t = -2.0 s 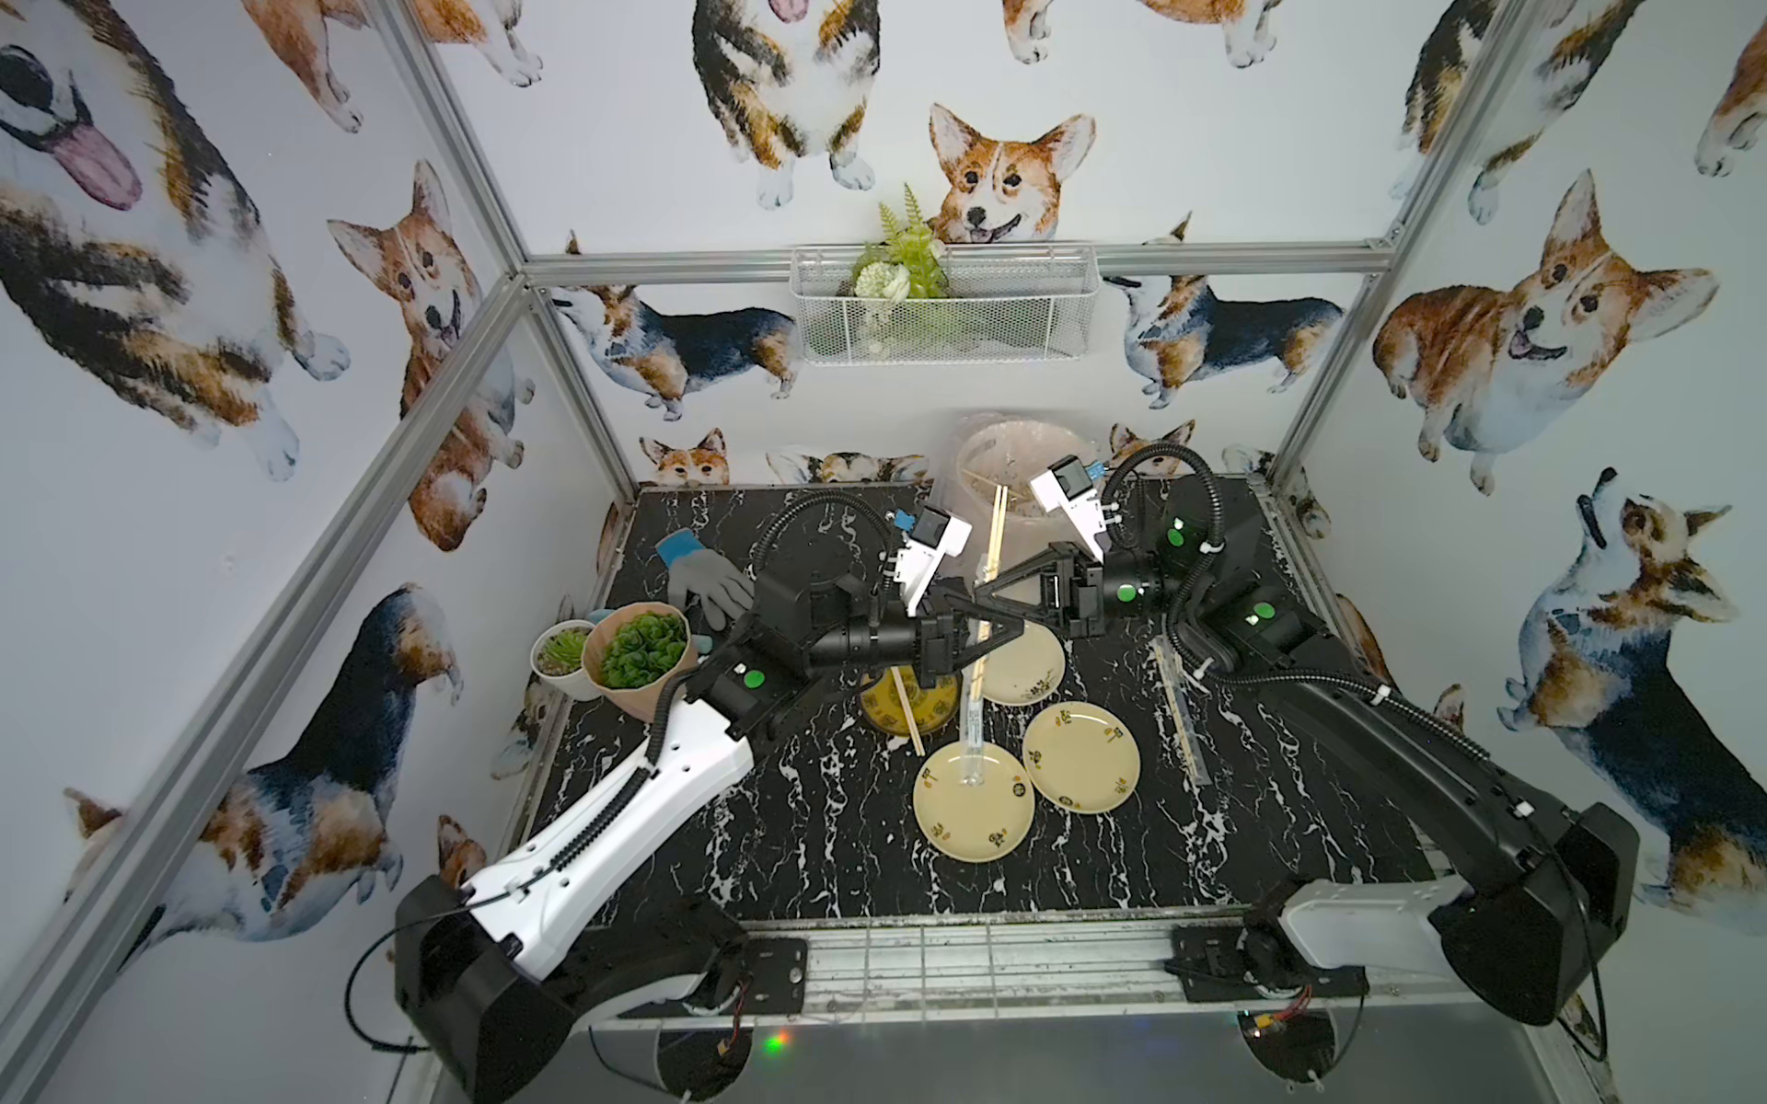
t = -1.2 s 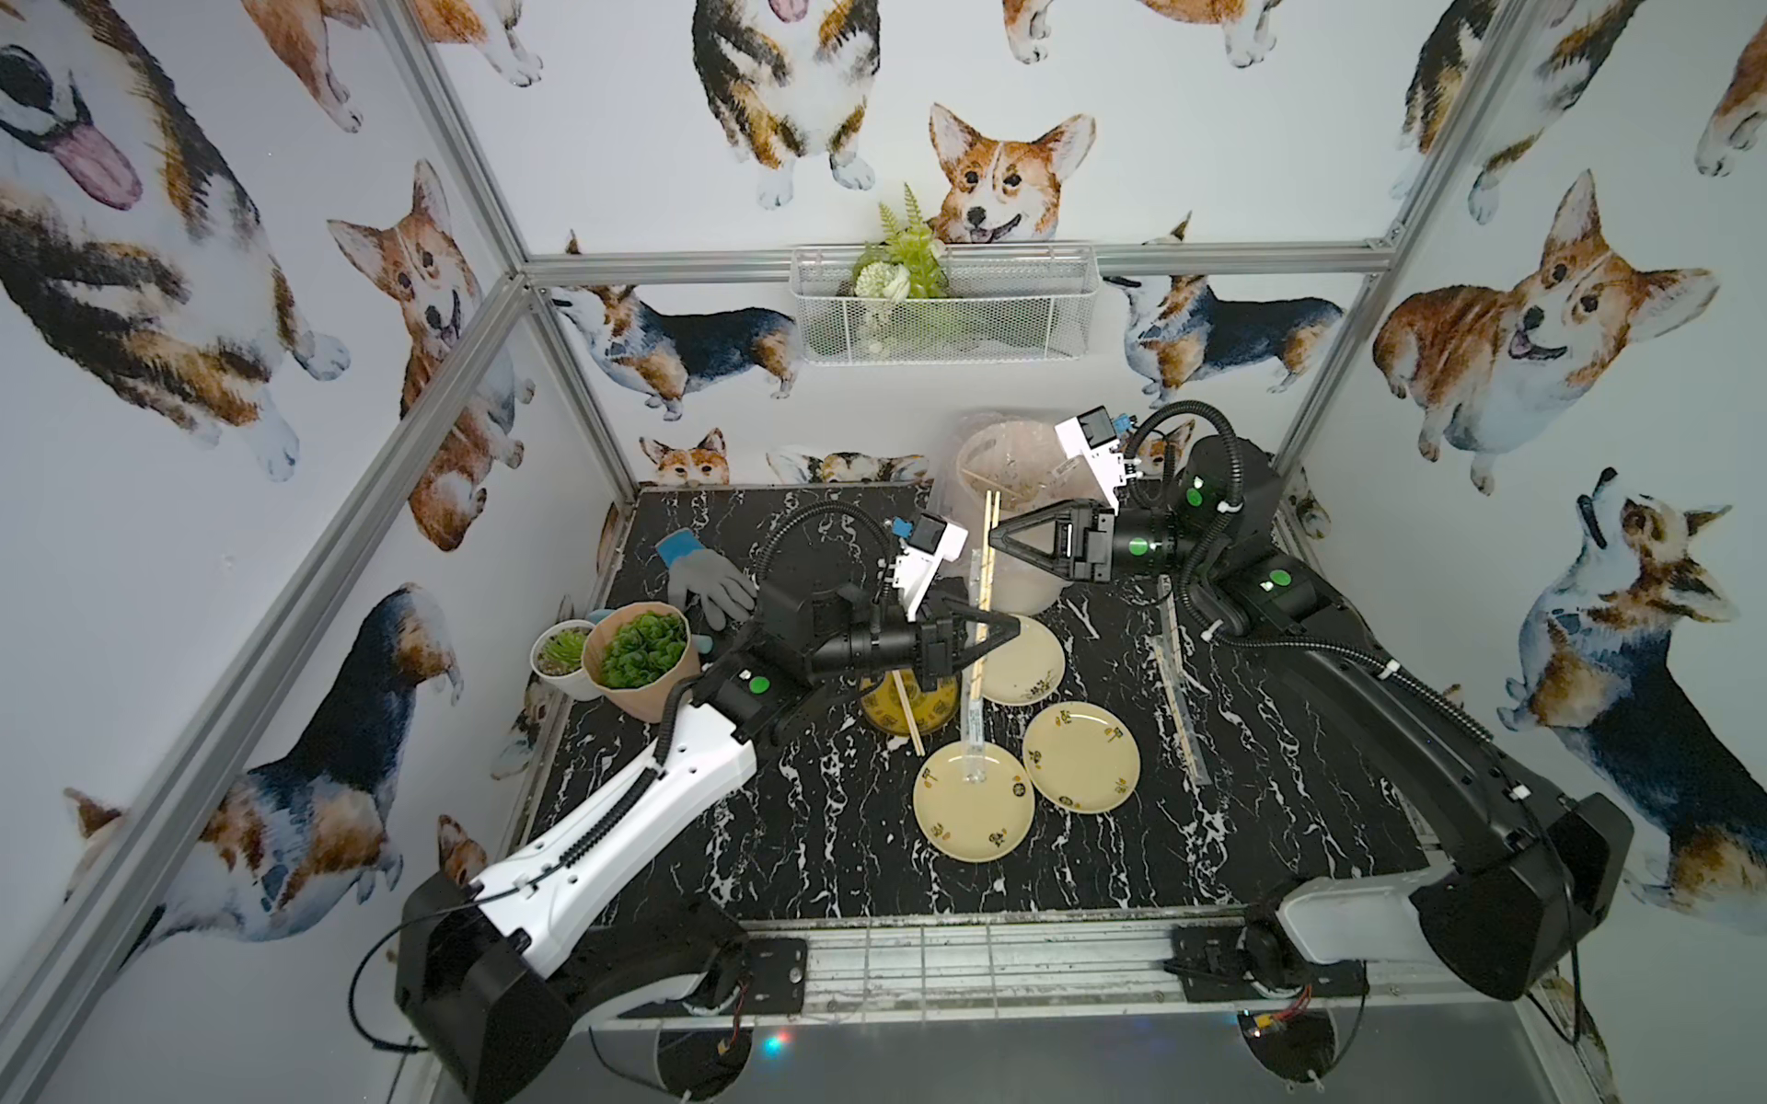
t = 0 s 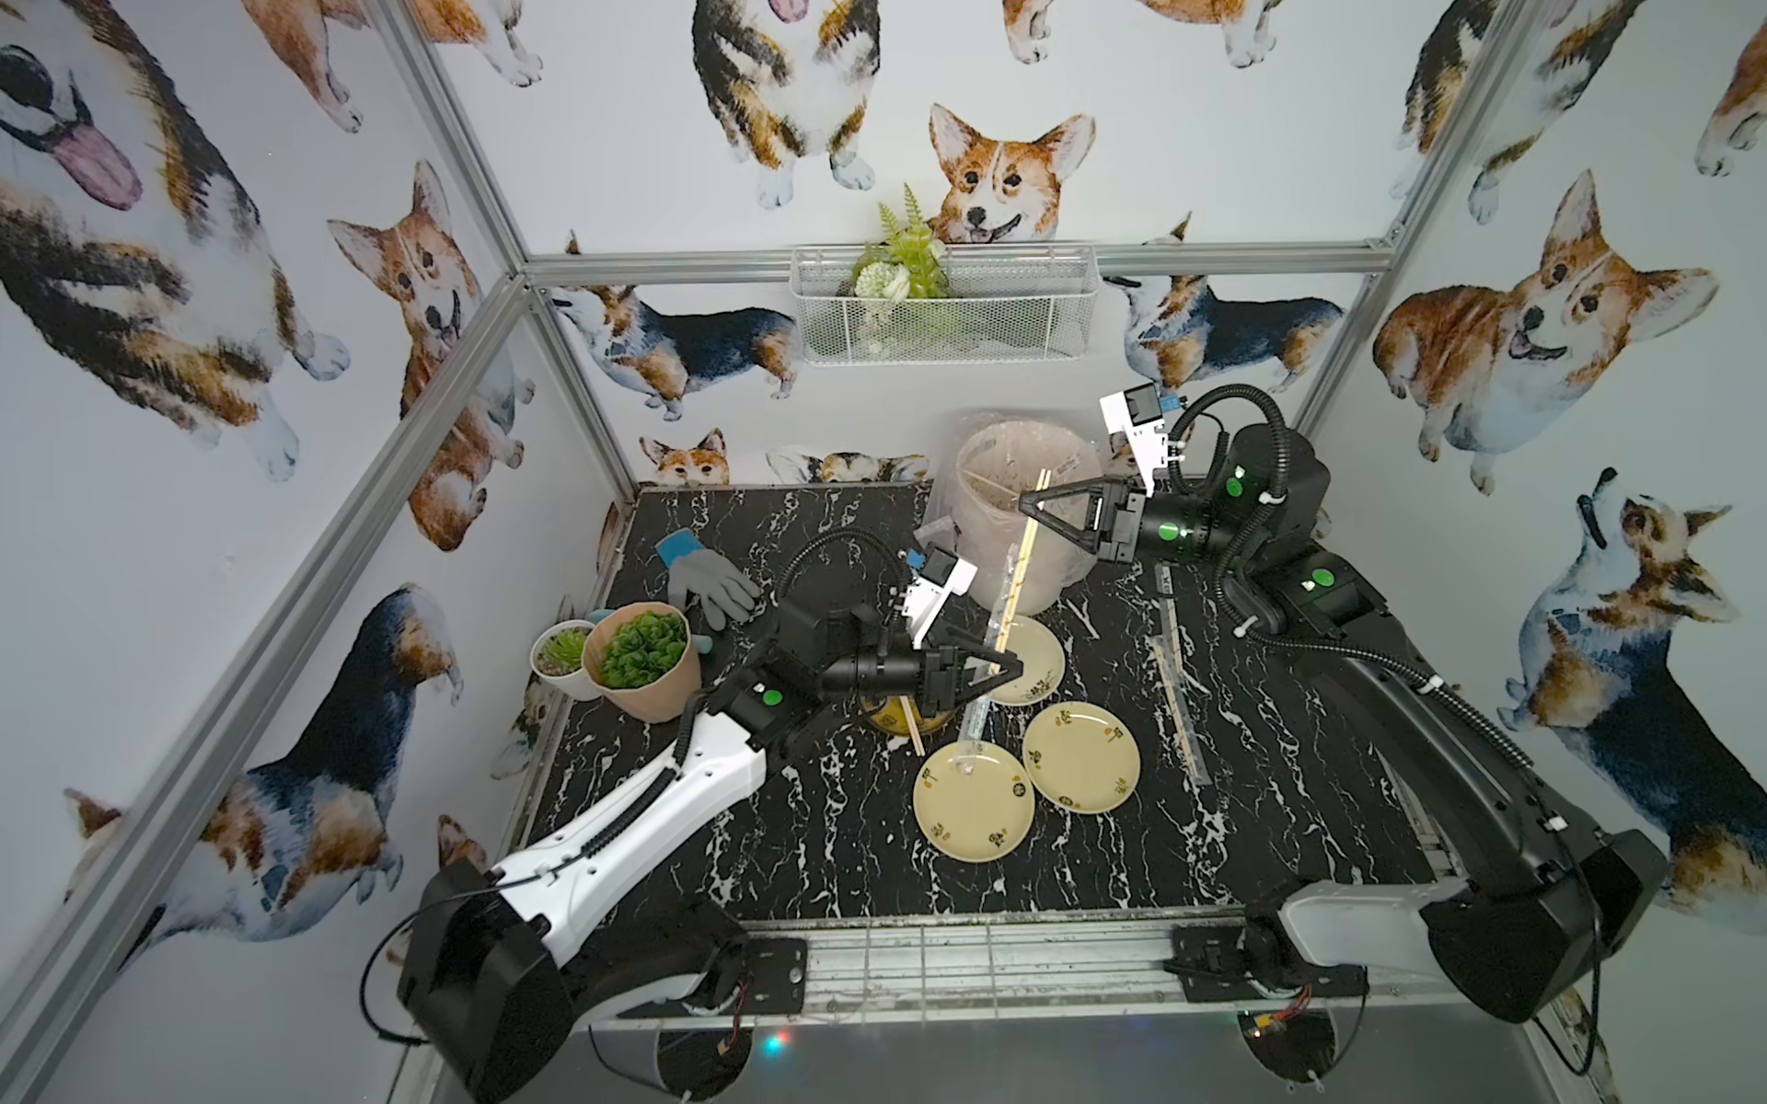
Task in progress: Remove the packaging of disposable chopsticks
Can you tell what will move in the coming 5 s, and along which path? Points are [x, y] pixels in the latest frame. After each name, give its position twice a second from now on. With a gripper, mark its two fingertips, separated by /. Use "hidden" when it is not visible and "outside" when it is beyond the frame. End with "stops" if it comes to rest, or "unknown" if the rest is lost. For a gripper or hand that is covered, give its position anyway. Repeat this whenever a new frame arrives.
pair of wooden chopsticks: [1016, 574] [1046, 555] [1080, 582] [1090, 639] [1052, 665] [1037, 666] [1022, 668] stops
clear plastic wrapper: [983, 690] [980, 704] [963, 694] [929, 646] [914, 623] stops
robot's left gripper: [1014, 660]/[1020, 668] [1006, 691]/[1006, 691] [988, 711]/[988, 711] [946, 666]/[946, 666] [927, 644]/[927, 644] stops
robot's right gripper: [1023, 505]/[1024, 505] [1059, 485]/[1059, 485] [1150, 467]/[1151, 468] [1128, 576]/[1129, 577] [1079, 610]/[1080, 611] [1058, 611]/[1058, 612] [1049, 619]/[1050, 620] stops

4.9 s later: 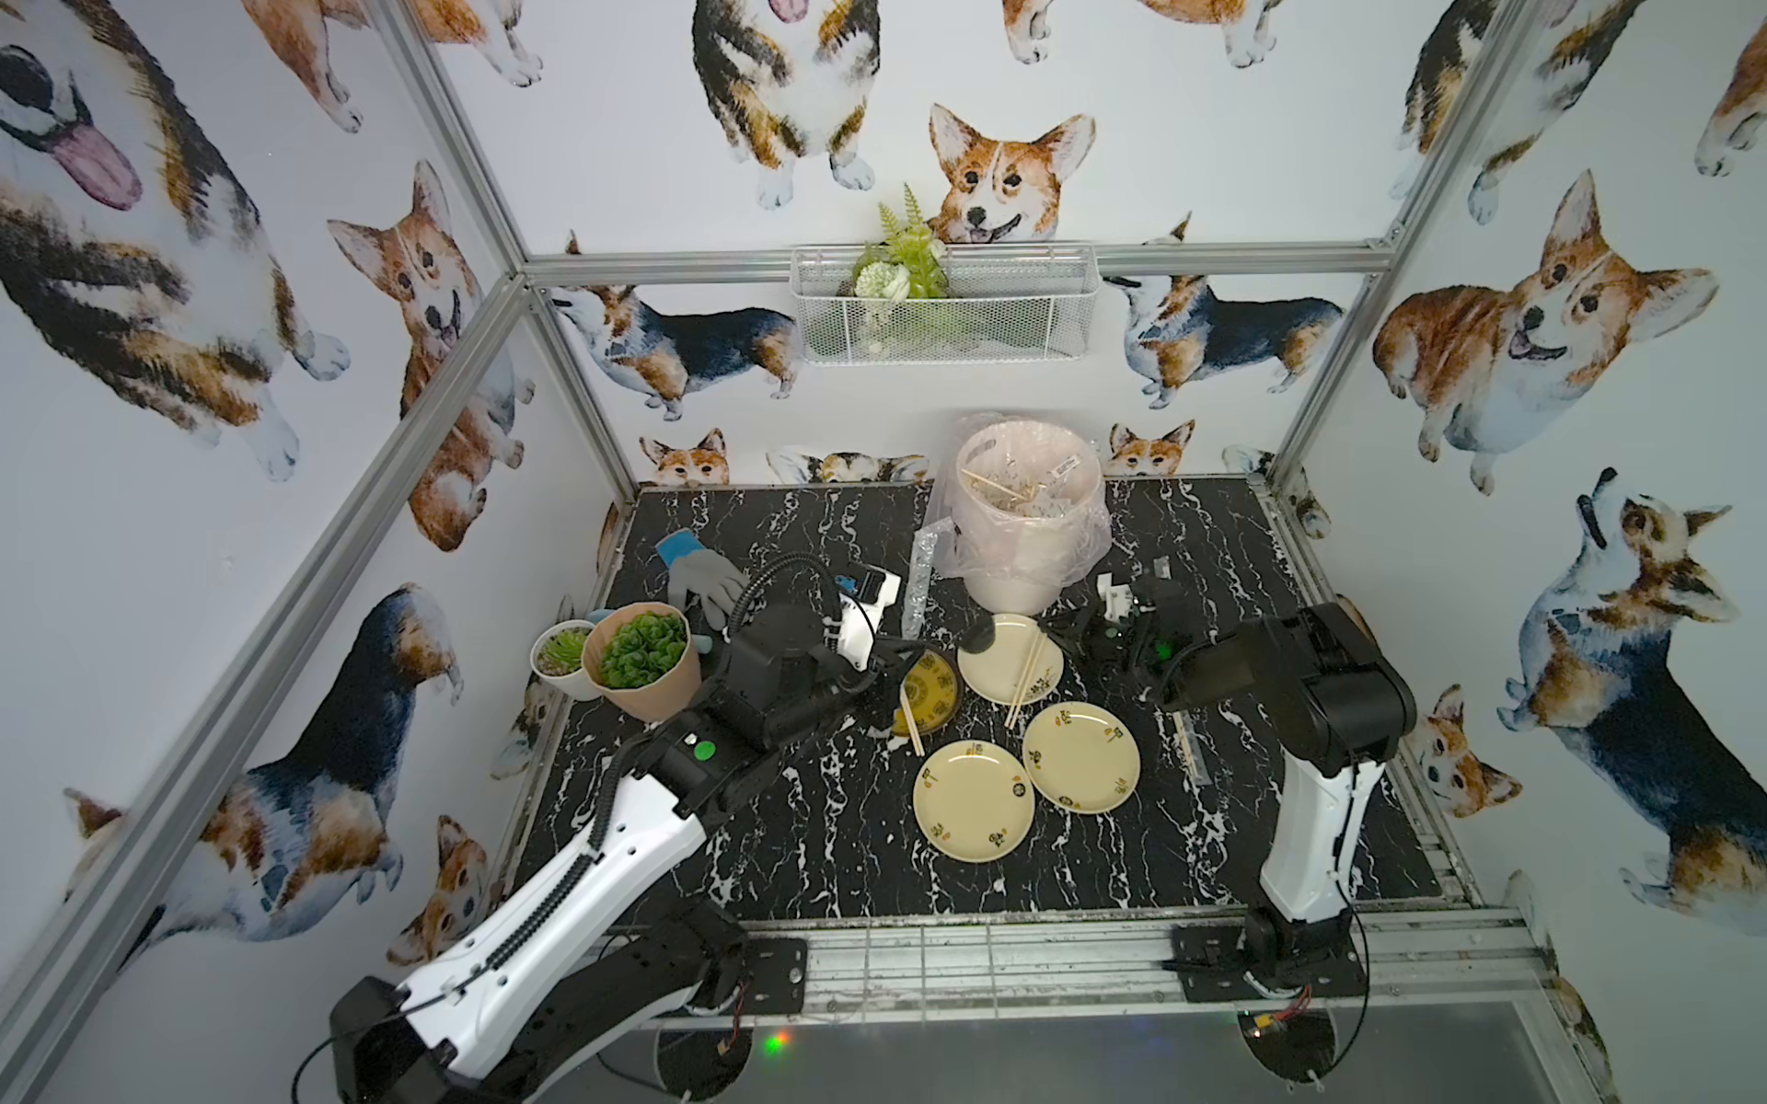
clear plastic wrapper: [914, 624] [914, 624] [919, 612] [944, 596] [1003, 589] [1045, 601] [1050, 583] [1051, 542] [1052, 502] [1027, 494] [1022, 494]
robot's left gripper: [923, 646]/[923, 646] [921, 646]/[921, 646] [922, 641]/[922, 641] [949, 615]/[949, 615] [1032, 621]/[1032, 621] [1054, 633]/[1054, 633] [1027, 607]/[1047, 630] [927, 609]/[966, 636] [905, 601]/[953, 630] stops
robot's right gripper: [1041, 623]/[1043, 627] [1042, 622]/[1044, 627] [1052, 616]/[1055, 622] [1092, 619]/[1096, 625] [1070, 586]/[1078, 576] [1040, 602]/[1042, 598] [1050, 562]/[1050, 562] [1050, 404]/[1051, 404] [1069, 395]/[1071, 395] [1022, 451]/[1048, 438] [1022, 470]/[1063, 456]

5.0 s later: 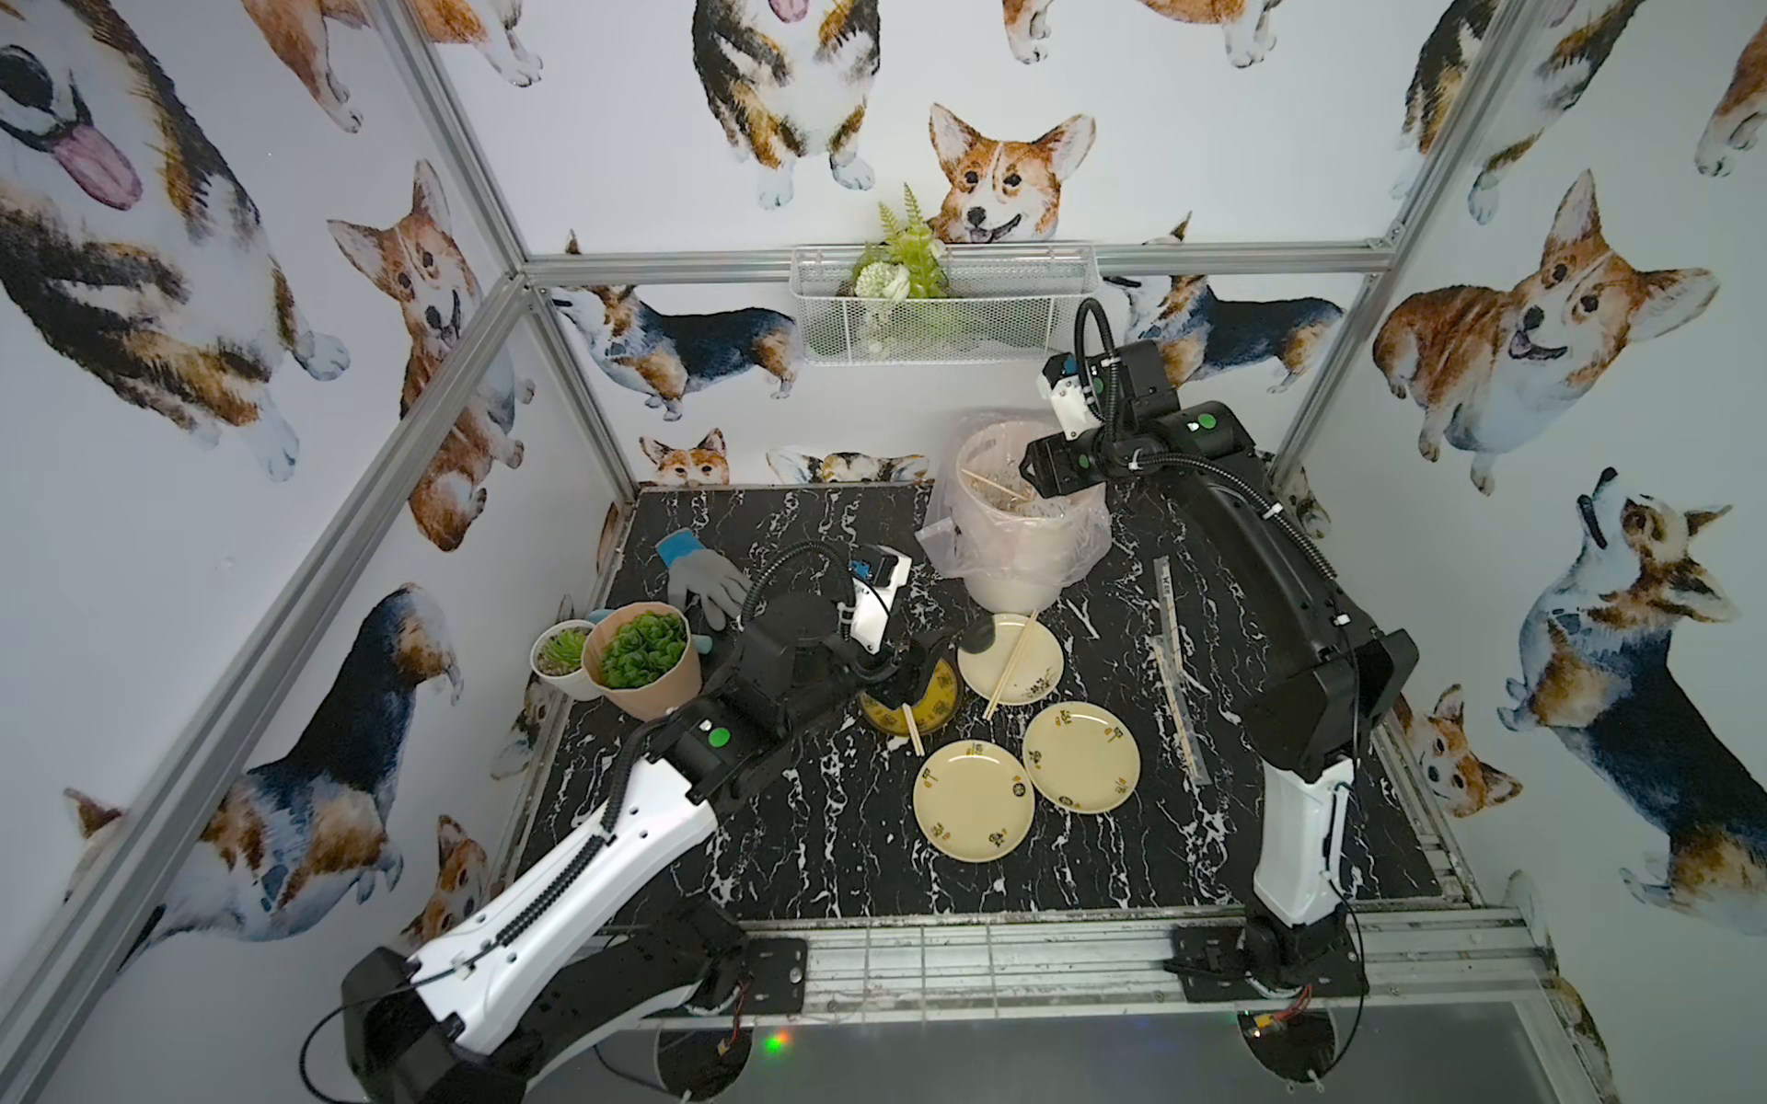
chopsticks in clear sleeve: [1179, 671] [1179, 671] [1179, 671] [1179, 671] [1179, 671] [1179, 671] [1179, 671] [1180, 668] [1181, 663] [1177, 649] [1165, 610]
robot's left gripper: [901, 605]/[950, 631] [904, 605]/[952, 631] [903, 604]/[951, 630] [902, 602]/[950, 627] [909, 596]/[956, 620] [935, 586]/[980, 608] [947, 598]/[990, 616] [950, 612]/[991, 626] [945, 607]/[986, 621] [945, 599]/[987, 613] [1000, 595]/[1035, 629]
robot's right gripper: [1022, 470]/[1063, 456] [1040, 494]/[1085, 487] [1050, 509]/[1109, 504] [1067, 505]/[1125, 503] [1155, 572]/[1188, 574] [1196, 655]/[1222, 664] [1184, 696]/[1210, 708] [1166, 697]/[1195, 709] [1174, 698]/[1178, 699] [1169, 694]/[1170, 694] [1158, 610]/[1158, 610]

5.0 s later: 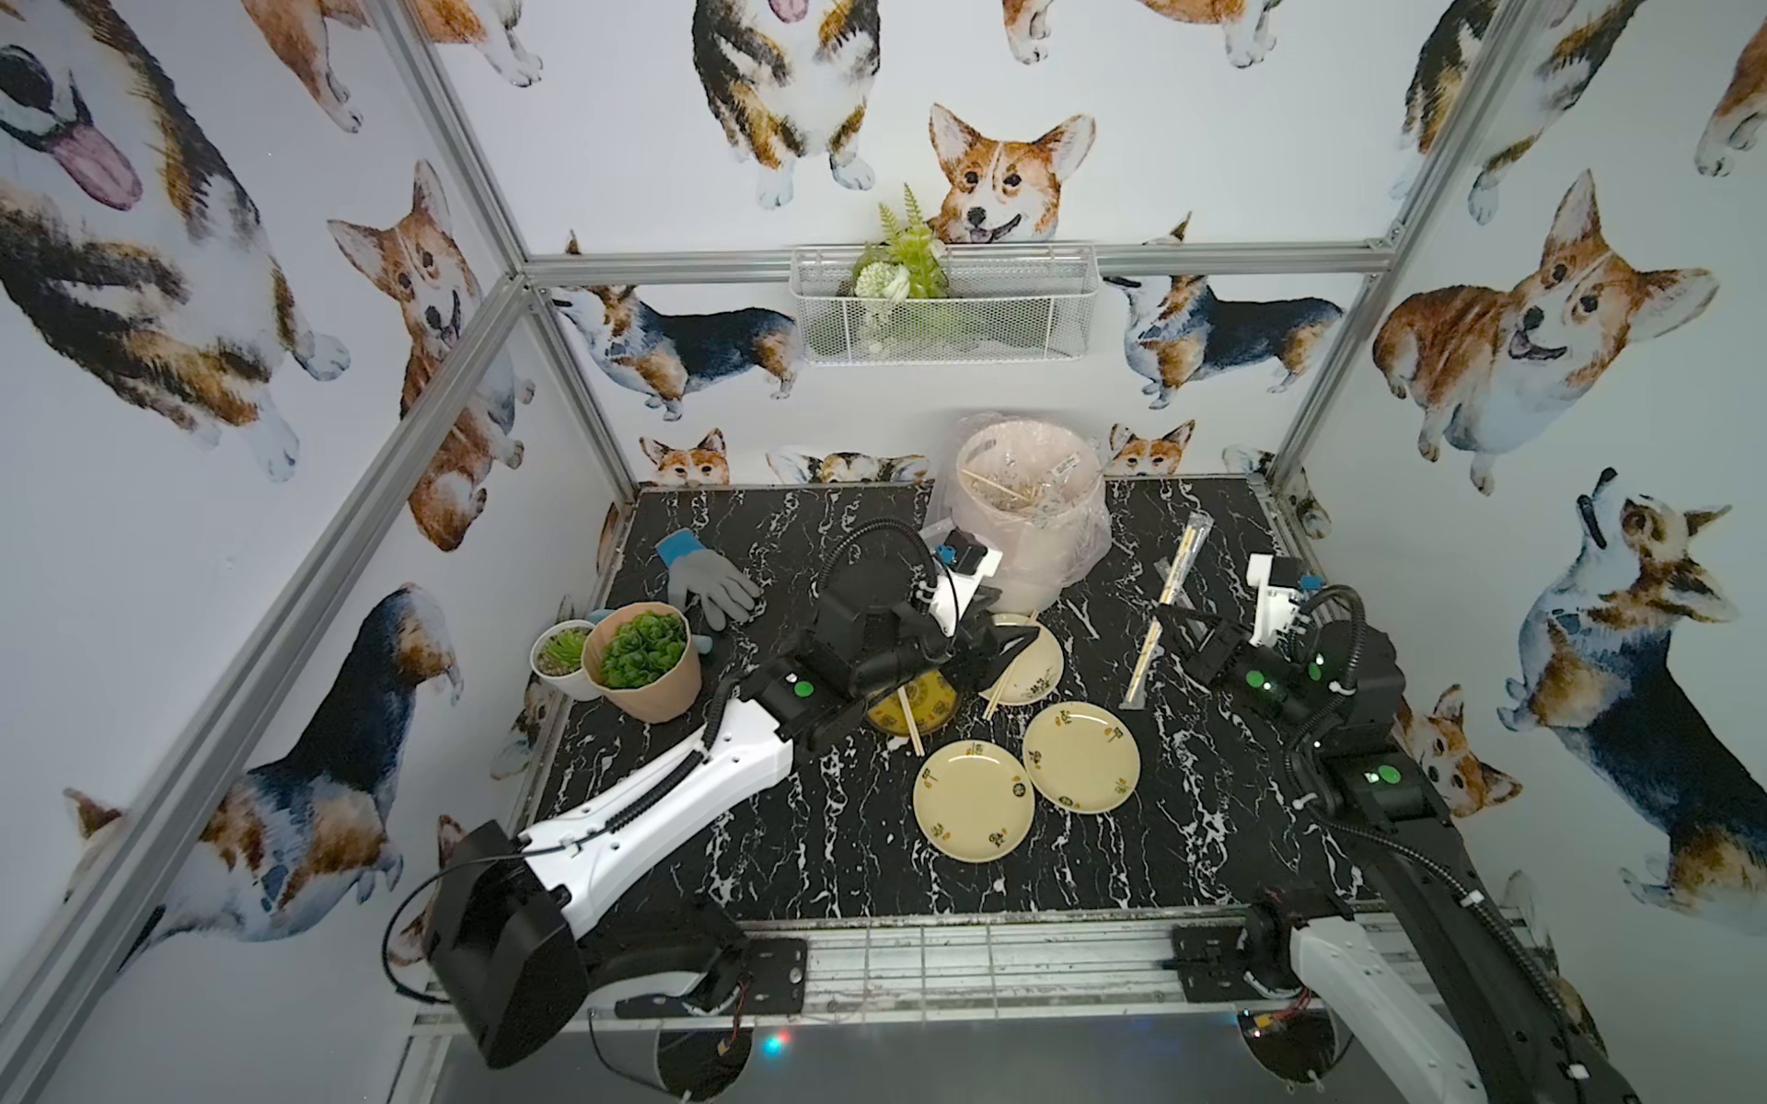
chopsticks in clear sleeve: [1165, 610] [1108, 576] [1089, 569] [1067, 573] [1063, 574] [1060, 596] [1035, 621] [1024, 646] [1017, 639] [965, 534] [957, 508]
robot's left gripper: [1000, 595]/[1035, 629] [1070, 606]/[1090, 635] [1024, 607]/[1052, 642] [1060, 615]/[1069, 643] [1068, 635]/[1069, 637] [1058, 658]/[1059, 660] [1039, 667]/[1040, 669] [1017, 670]/[1018, 672] [1013, 659]/[1014, 661] [977, 550]/[979, 552] [982, 522]/[982, 523]
robot's right gripper: [1158, 610]/[1158, 610] [1091, 574]/[1091, 573] [1092, 571]/[1092, 570] [1066, 581]/[1066, 580] [1059, 586]/[1069, 545] [1041, 565]/[1041, 562] [1008, 603]/[1008, 601] [1007, 642]/[1007, 641] [987, 653]/[987, 651] [1002, 702]/[1006, 688] [971, 677]/[971, 675]

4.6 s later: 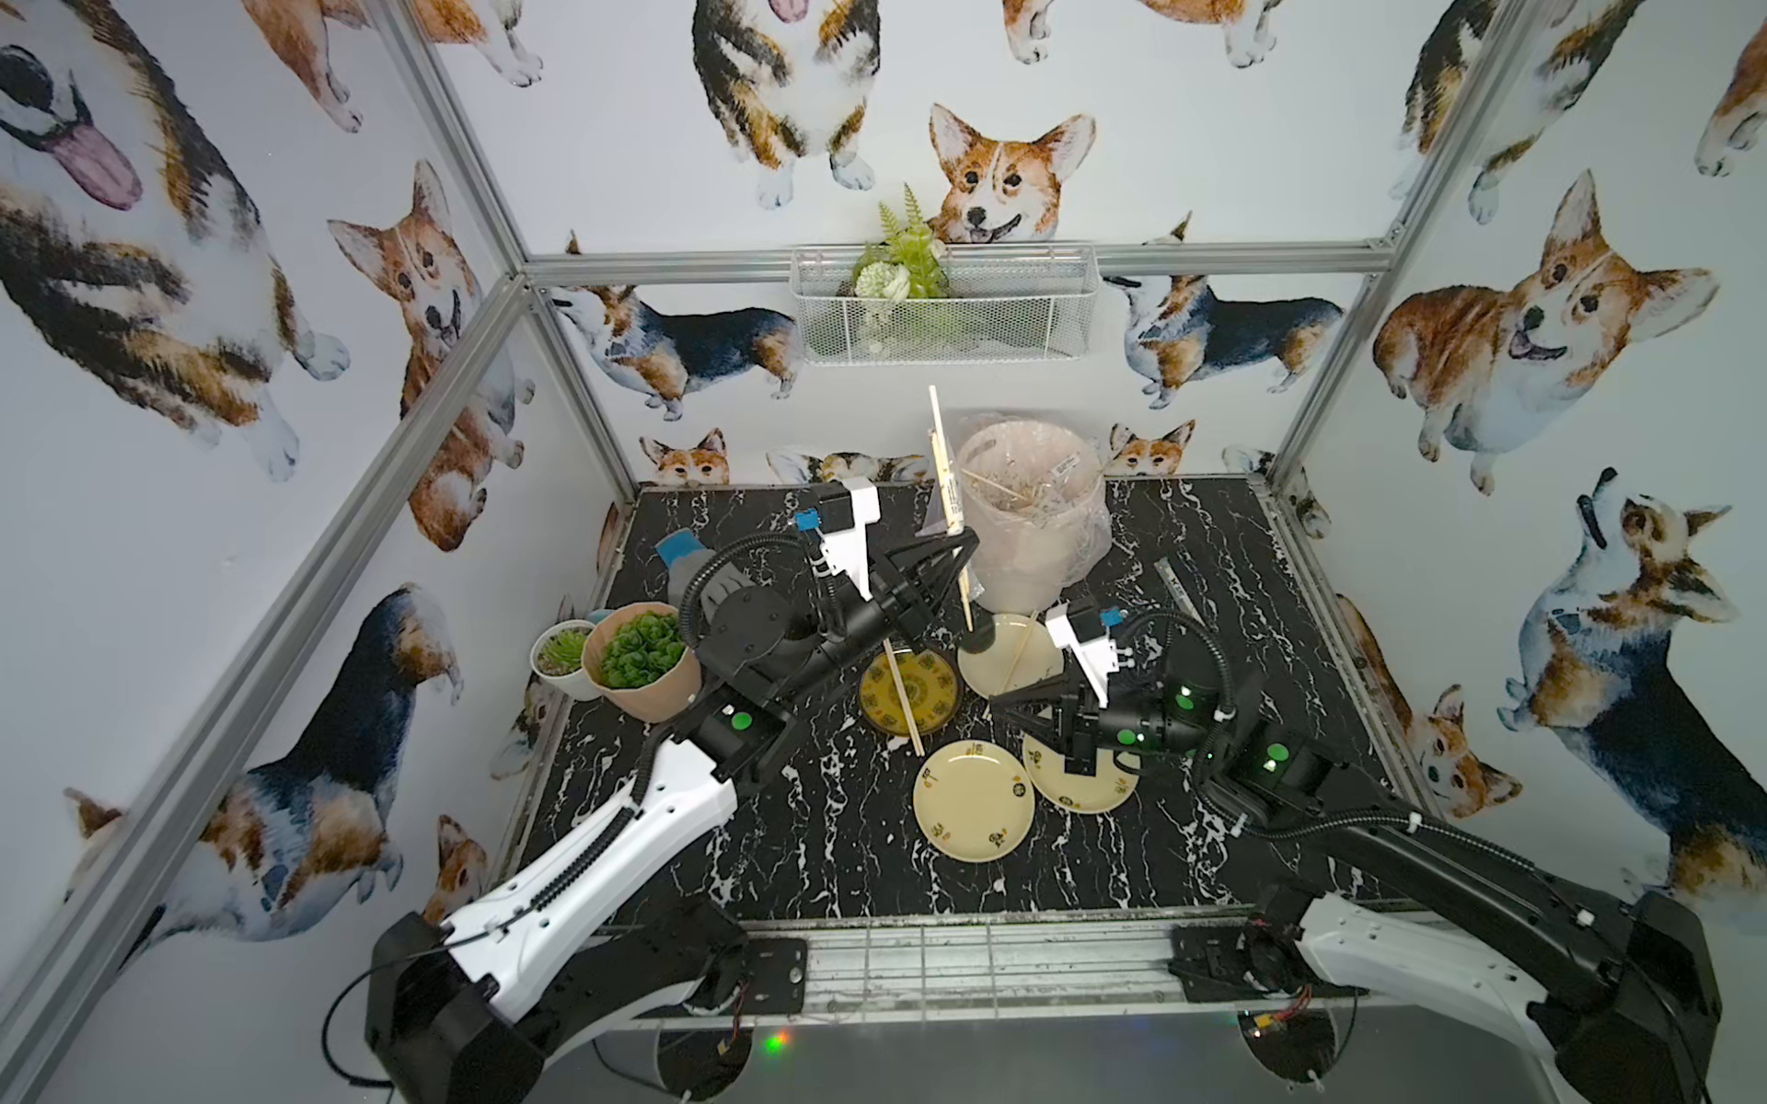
chopsticks in clear sleeve: [953, 508] [958, 508] [964, 508] [969, 508] [969, 508] [977, 511] [977, 511] [980, 511] [987, 510] [985, 508] [1005, 538]
robot's left gripper: [970, 533]/[971, 534] [986, 525]/[986, 526] [999, 532]/[999, 534] [997, 539]/[998, 541] [999, 544]/[1000, 546] [1006, 540]/[1007, 542] [998, 541]/[998, 543] [1012, 545]/[1013, 547] [1024, 550]/[1025, 552] [1030, 559]/[1031, 561] [1039, 568]/[1040, 570]
robot's right gripper: [993, 707]/[993, 707] [969, 672]/[969, 671] [969, 656]/[969, 656] [974, 654]/[974, 654] [978, 661]/[978, 660] [982, 662]/[982, 661] [981, 661]/[981, 660] [981, 664]/[981, 663] [986, 660]/[986, 659] [1001, 627]/[1001, 626] [1003, 633]/[1001, 620]

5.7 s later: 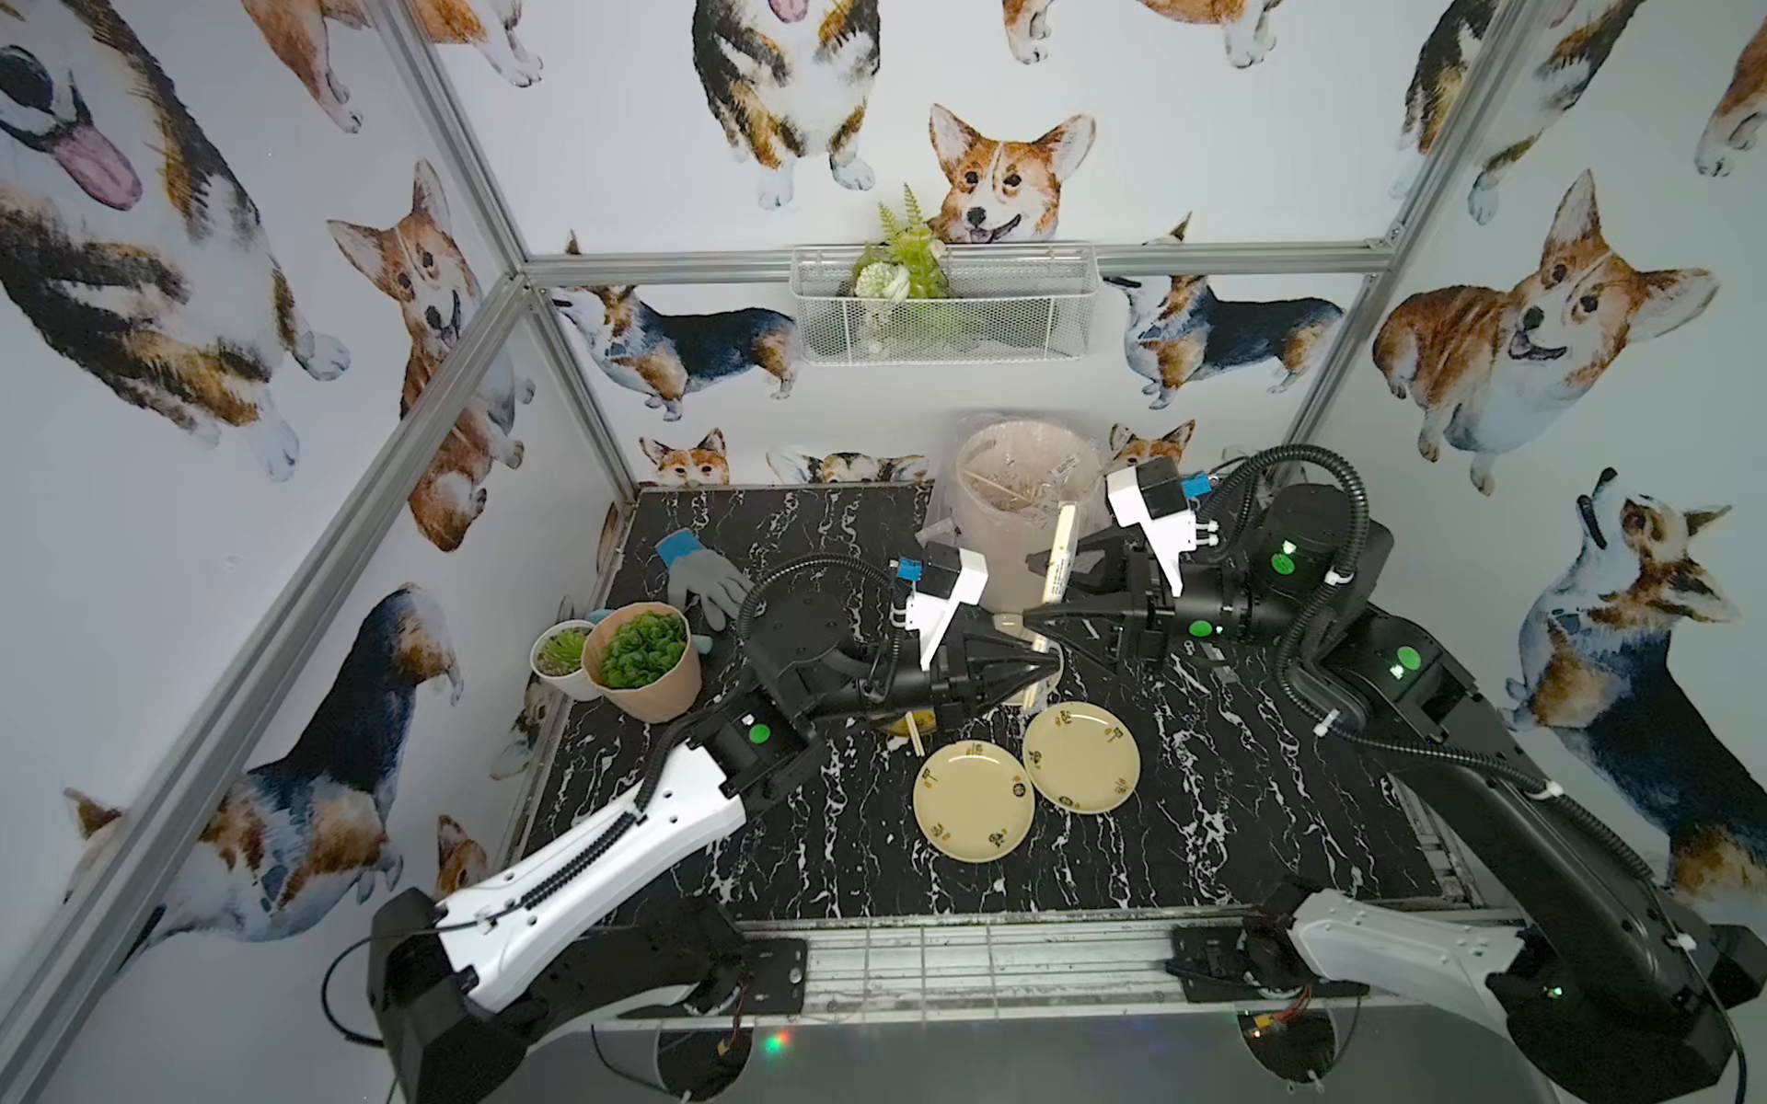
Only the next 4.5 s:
chopsticks in clear sleeve: [1049, 610] [1046, 619] [1043, 628] [1039, 636] [1030, 640] [1025, 606] [1037, 598] [1051, 596] [1064, 577] [1064, 572]
robot's left gripper: [1055, 658]/[1055, 660] [1052, 675]/[1053, 678] [1054, 673]/[1055, 676] [1039, 669]/[1040, 671] [1025, 654]/[1027, 656] [1021, 606]/[1023, 608] [1039, 628]/[1040, 630] [1042, 630]/[1044, 632] [955, 638]/[984, 669] [981, 693]/[982, 693]
robot's right gripper: [1028, 617]/[1030, 567] [1020, 588]/[1020, 564] [1038, 566]/[1038, 560] [1010, 601]/[1010, 599] [1007, 625]/[1007, 624] [1013, 648]/[1022, 604] [1025, 577]/[1039, 543] [1014, 578]/[1015, 576] [1072, 521]/[1073, 520] [1043, 533]/[1044, 531]

